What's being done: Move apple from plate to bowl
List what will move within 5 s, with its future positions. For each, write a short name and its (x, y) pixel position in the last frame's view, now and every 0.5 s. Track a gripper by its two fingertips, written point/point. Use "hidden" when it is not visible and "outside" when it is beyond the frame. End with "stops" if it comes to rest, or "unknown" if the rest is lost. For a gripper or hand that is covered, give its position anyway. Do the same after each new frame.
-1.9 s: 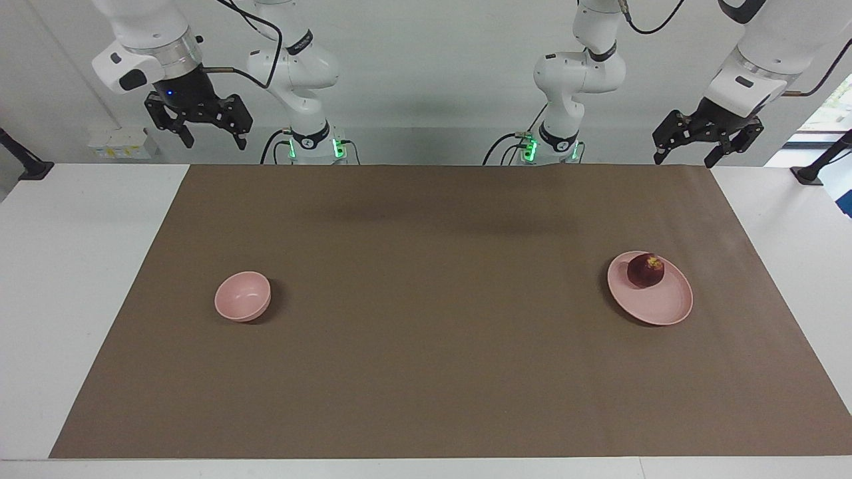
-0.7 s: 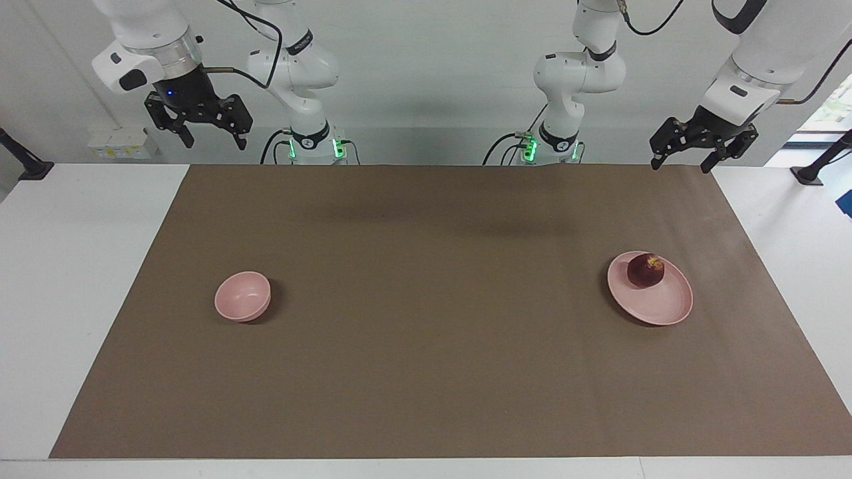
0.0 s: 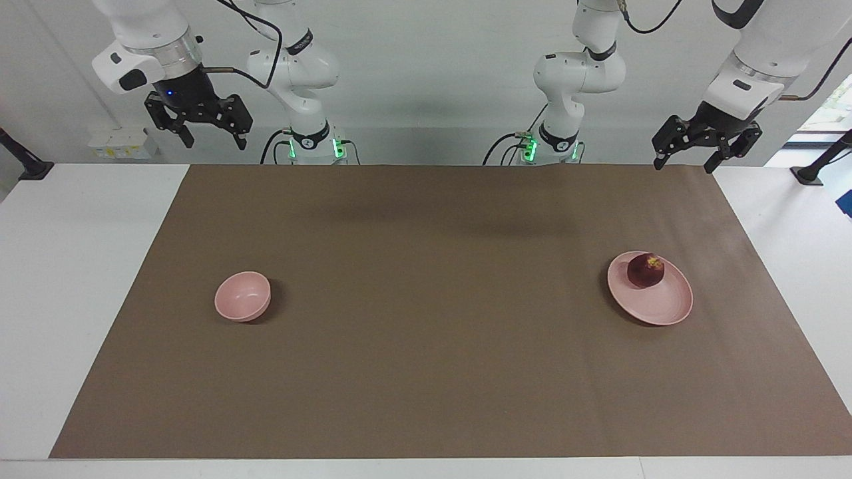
red apple: (646, 270) (646, 270) (646, 270) (646, 270) (646, 270) (646, 270) (644, 270) (646, 271) (659, 278) (675, 282) (698, 270)
robot's left gripper: (660, 167)/(707, 170) (656, 180)/(702, 182) (657, 212)/(701, 215) (652, 238)/(693, 240) (649, 264)/(686, 264) (641, 271)/(673, 269) (627, 278)/(658, 277) (631, 280)/(656, 279) (646, 287)/(671, 285) (661, 294)/(687, 292) (684, 279)/(717, 277)

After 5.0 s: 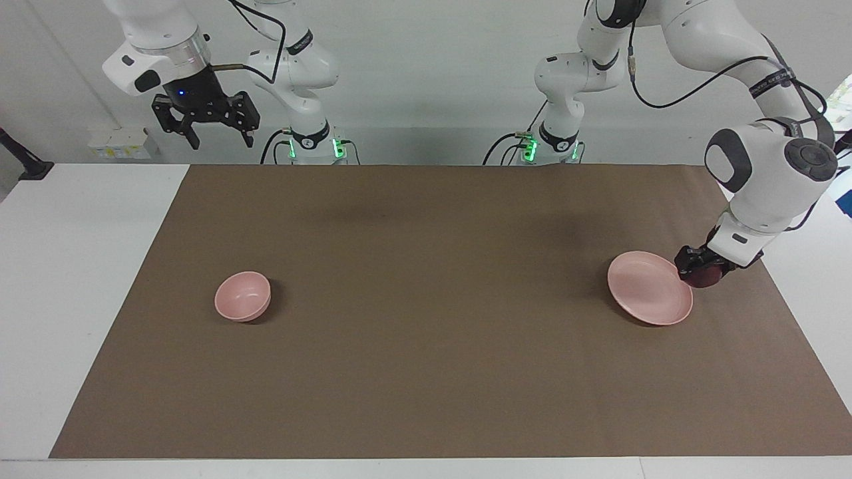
red apple: (700, 269) (659, 231) (618, 193) (564, 174) (517, 158) (469, 153) (423, 149) (410, 137) (368, 116) stops
robot's left gripper: (683, 278)/(717, 276) (672, 238)/(707, 235) (607, 204)/(630, 196) (565, 187)/(577, 175) (509, 171)/(518, 152) (467, 173)/(468, 145) (412, 168)/(409, 137) (397, 149)/(395, 120) (362, 133)/(359, 105) stops
robot's right gripper: (199, 145)/(249, 144) (225, 160)/(269, 151) (248, 171)/(284, 156) (280, 166)/(302, 152) (322, 164)/(339, 145) (347, 146)/(356, 124) (359, 147)/(370, 125) (360, 146)/(370, 124) (360, 146)/(370, 124) (362, 140)/(373, 118) (356, 137)/(365, 115)

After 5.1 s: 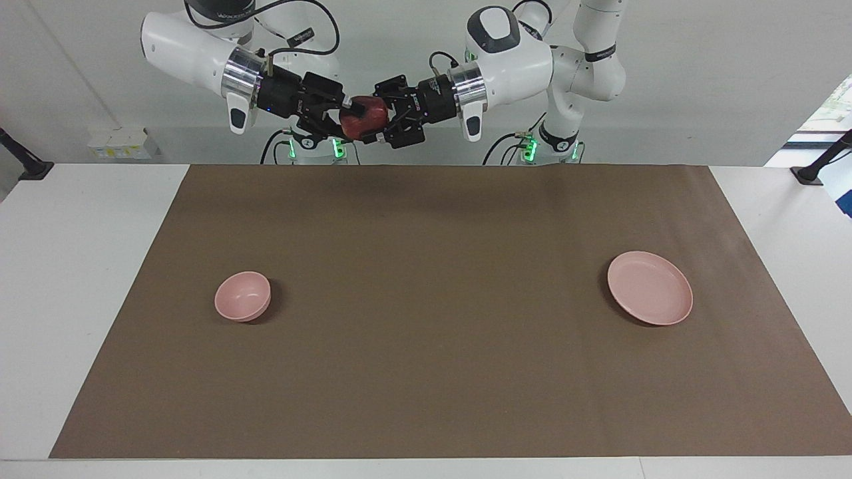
red apple: (363, 118) (363, 118) (363, 120) (355, 130) (321, 158) (297, 191) (248, 257) (236, 283) (237, 293) stops
robot's left gripper: (362, 137)/(355, 108) (362, 137)/(355, 109) (362, 138)/(355, 109) (361, 142)/(354, 112) (389, 155)/(375, 120) (434, 195)/(415, 164) (482, 230)/(462, 203) (522, 249)/(515, 227) (571, 259)/(575, 241) (610, 259)/(630, 247) (635, 247)/(670, 238)
robot's right gripper: (357, 136)/(366, 114) (360, 131)/(370, 108) (361, 129)/(370, 111) (354, 136)/(365, 121) (303, 169)/(322, 165) (247, 208)/(279, 208) (217, 261)/(255, 261) (216, 286)/(253, 285) (217, 294)/(254, 293) stops

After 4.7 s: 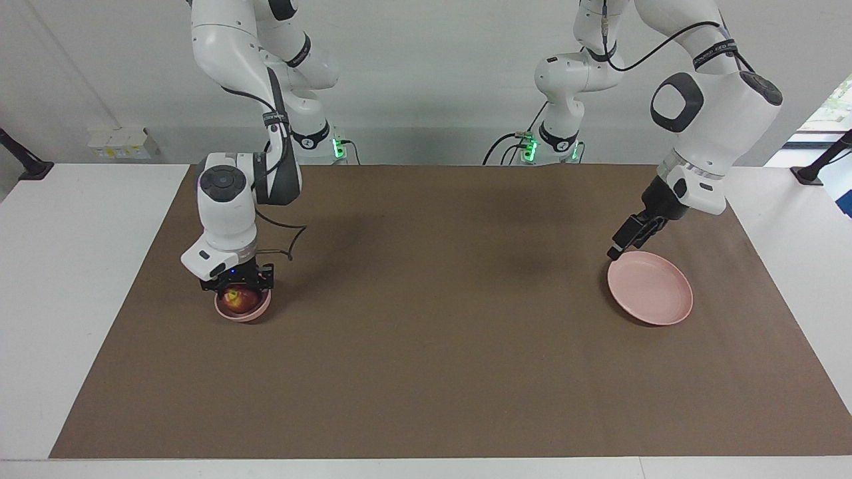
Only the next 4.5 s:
robot's left gripper: (621, 254)/(649, 243) (660, 235)/(701, 227) (680, 188)/(730, 183) (679, 171)/(728, 166) (677, 168)/(725, 164) (674, 168)/(723, 164) (660, 165)/(708, 168) (668, 165)/(715, 167) stops
robot's right gripper: (223, 297)/(258, 296) (221, 296)/(261, 295) (218, 291)/(260, 291) (217, 254)/(260, 256) (236, 219)/(280, 223) (275, 204)/(318, 209) (230, 157)/(276, 161) (211, 152)/(259, 152) (203, 155)/(251, 154) (200, 156)/(248, 154)

